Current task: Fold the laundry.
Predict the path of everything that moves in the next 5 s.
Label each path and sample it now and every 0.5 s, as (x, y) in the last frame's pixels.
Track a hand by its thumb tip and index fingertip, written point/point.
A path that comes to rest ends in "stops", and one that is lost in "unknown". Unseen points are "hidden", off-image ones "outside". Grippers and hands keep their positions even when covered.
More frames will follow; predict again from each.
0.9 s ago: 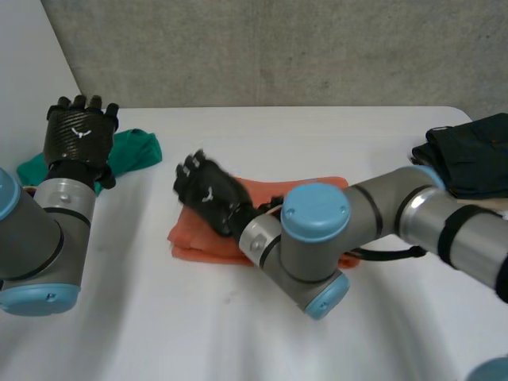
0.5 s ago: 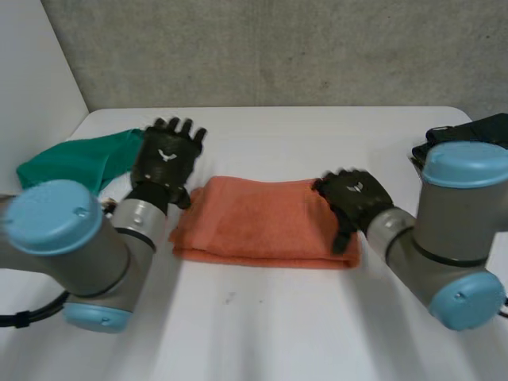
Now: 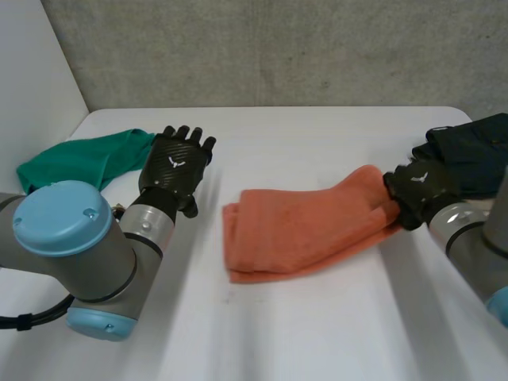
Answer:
orange towel: (306, 229) (284, 237) (284, 237) (284, 237) (281, 235) (286, 219) (337, 179) (386, 164) (435, 149) (475, 137) (475, 137)
left black-gloved robot hand: (191, 214)/(210, 141) (188, 203)/(208, 129) (222, 235)/(239, 163) (249, 249)/(271, 176) (250, 203)/(301, 116) (252, 211)/(304, 125) (254, 215)/(305, 129) (256, 217)/(308, 130) (258, 220)/(311, 132) (246, 217)/(295, 133) (176, 195)/(206, 132)
right black-gloved robot hand: (402, 221)/(387, 179) (260, 279)/(220, 240) (299, 265)/(269, 213) (323, 264)/(299, 201) (300, 299)/(266, 230) (312, 258)/(285, 196) (357, 187)/(339, 146) outside outside outside outside

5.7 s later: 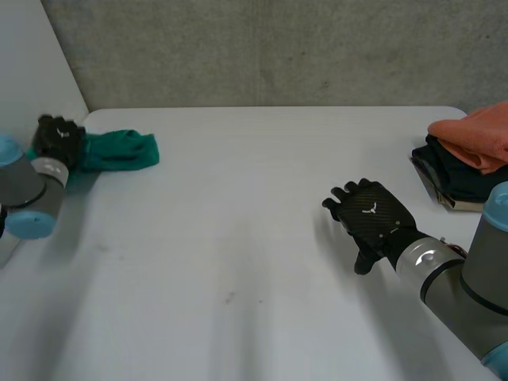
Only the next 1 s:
green towel: (95, 156) (170, 189) (245, 222)
left black-gloved robot hand: (78, 164)/(82, 130) (128, 200)/(135, 150) (178, 236)/(189, 171)
right black-gloved robot hand: (360, 270)/(325, 203) (365, 263)/(333, 197) (370, 257)/(340, 190)

